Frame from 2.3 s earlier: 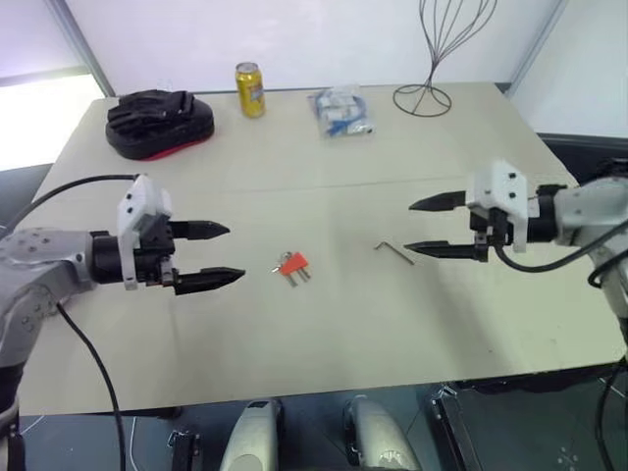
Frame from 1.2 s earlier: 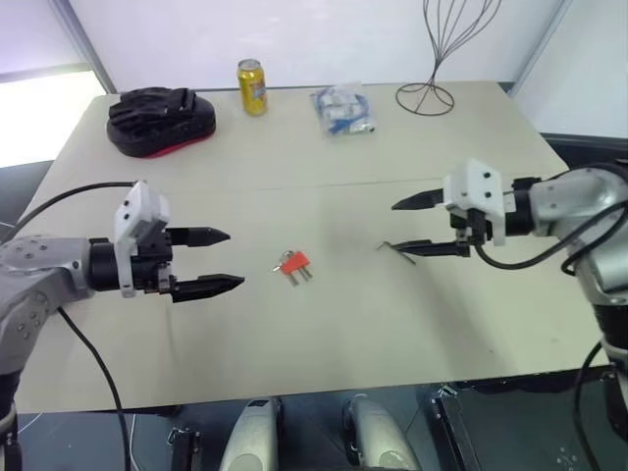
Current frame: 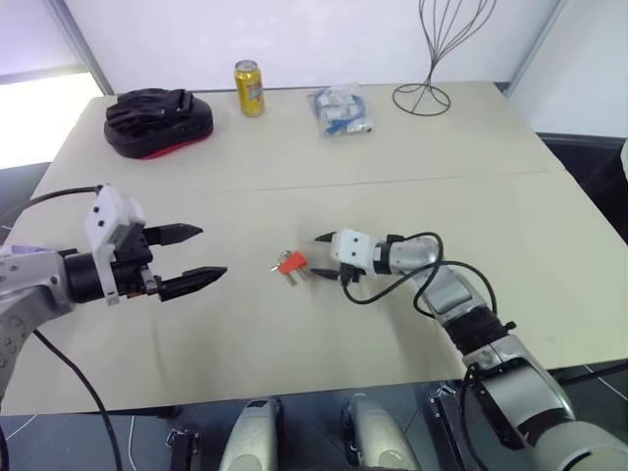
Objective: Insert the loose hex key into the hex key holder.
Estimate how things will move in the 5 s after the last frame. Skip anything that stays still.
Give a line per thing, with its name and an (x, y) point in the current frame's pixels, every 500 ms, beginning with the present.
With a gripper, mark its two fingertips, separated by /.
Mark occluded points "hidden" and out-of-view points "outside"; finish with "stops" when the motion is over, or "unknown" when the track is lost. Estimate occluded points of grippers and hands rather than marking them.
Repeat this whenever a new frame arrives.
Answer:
orange hex key holder: (293, 266) (290, 266) (287, 267) (287, 267) (284, 268) (283, 269) (282, 269) (295, 233) (289, 204) (276, 199) (275, 197)
left gripper: (204, 231)/(228, 269) (205, 229)/(229, 267) (208, 230)/(233, 269) (211, 232)/(234, 270) (212, 234)/(236, 273) (212, 233)/(237, 272) (210, 232)/(236, 270) (214, 218)/(241, 256) (231, 180)/(257, 220) (251, 166)/(274, 206) (266, 174)/(287, 213)
right gripper: (314, 239)/(308, 270) (289, 248)/(286, 281) (307, 232)/(303, 262) (306, 245)/(303, 277) (295, 249)/(291, 280) (294, 252)/(288, 281) (294, 257)/(287, 279) (305, 224)/(304, 241) (298, 193)/(301, 211) (287, 186)/(292, 206) (286, 183)/(291, 203)

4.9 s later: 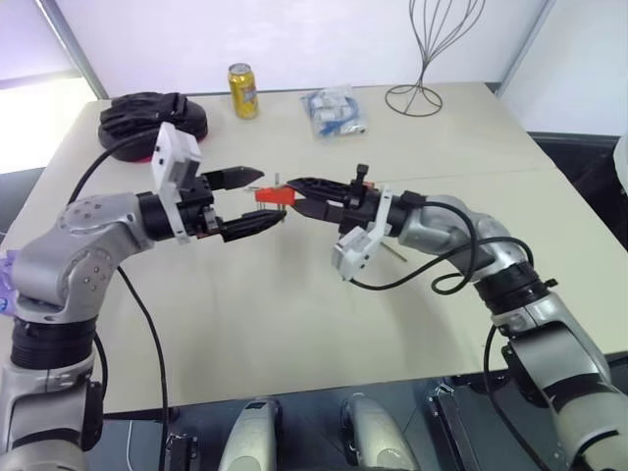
orange hex key holder: (275, 197) (276, 198) (278, 199) (279, 201) (280, 199) (277, 186) (280, 183) (277, 186) (278, 181) (286, 176) (287, 176)
metal hex key: (389, 249) (389, 249) (389, 249) (389, 249) (389, 249) (389, 249) (389, 249) (384, 241) (352, 185) (308, 108) (289, 129)
left gripper: (265, 174)/(286, 213) (272, 179)/(288, 206) (281, 185)/(289, 196) (283, 188)/(291, 198) (284, 187)/(292, 197) (280, 173)/(289, 183) (283, 172)/(292, 180) (279, 176)/(288, 183) (280, 170)/(289, 177) (287, 164)/(296, 171) (288, 164)/(297, 171)
right gripper: (286, 184)/(290, 204) (286, 183)/(292, 204) (286, 183)/(292, 204) (285, 174)/(291, 209) (304, 169)/(305, 216) (387, 193)/(370, 231) (390, 233)/(375, 258) (376, 227)/(371, 233) (345, 167)/(342, 171) (307, 77)/(301, 82) (287, 99)/(281, 105)

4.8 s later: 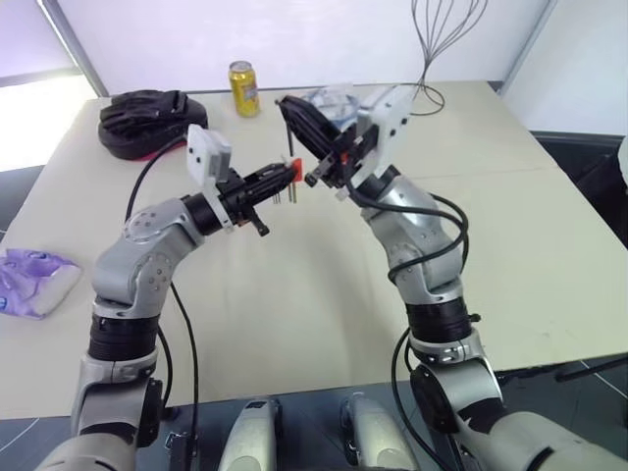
orange hex key holder: (286, 177) (287, 176) (287, 175) (289, 173) (289, 173) (288, 171) (289, 168) (290, 167) (291, 166) (295, 178) (313, 214)
metal hex key: (287, 127) (291, 132) (295, 128) (292, 130) (294, 130) (294, 129) (294, 129) (293, 132) (293, 137) (301, 168) (321, 212)
left gripper: (287, 165)/(296, 172) (289, 164)/(298, 171) (289, 162)/(298, 170) (290, 161)/(300, 168) (289, 161)/(298, 168) (289, 159)/(297, 166) (289, 156)/(298, 163) (290, 155)/(299, 163) (290, 153)/(299, 160) (295, 165)/(303, 172) (316, 200)/(321, 207)
right gripper: (286, 96)/(280, 103) (289, 102)/(283, 109) (292, 97)/(286, 104) (289, 99)/(283, 106) (291, 99)/(285, 106) (291, 98)/(285, 105) (291, 96)/(285, 104) (291, 99)/(284, 108) (293, 102)/(283, 114) (354, 163)/(331, 189) (407, 197)/(377, 230)

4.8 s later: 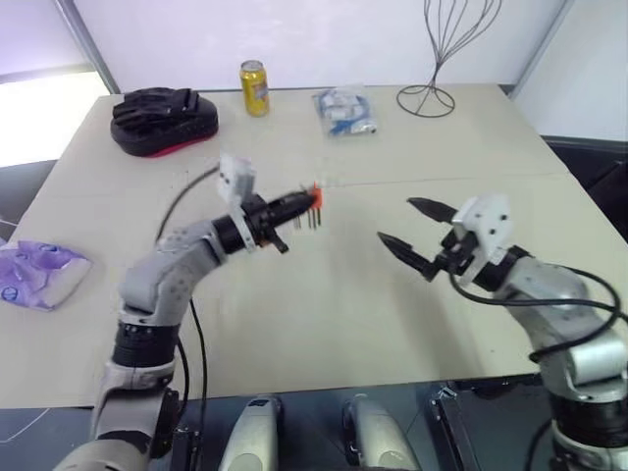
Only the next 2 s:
orange hex key holder: (309, 204) (319, 228) (329, 251) (331, 257) (334, 257)
metal hex key: (317, 203) (326, 226) (336, 250) (337, 254) (339, 254)
left gripper: (308, 192)/(316, 199) (327, 212)/(328, 219) (346, 232)/(341, 238) (301, 235)/(303, 259) (264, 236)/(278, 275)
right gripper: (406, 200)/(377, 233) (409, 193)/(377, 227) (412, 187)/(378, 221) (415, 207)/(389, 245) (417, 230)/(400, 271)

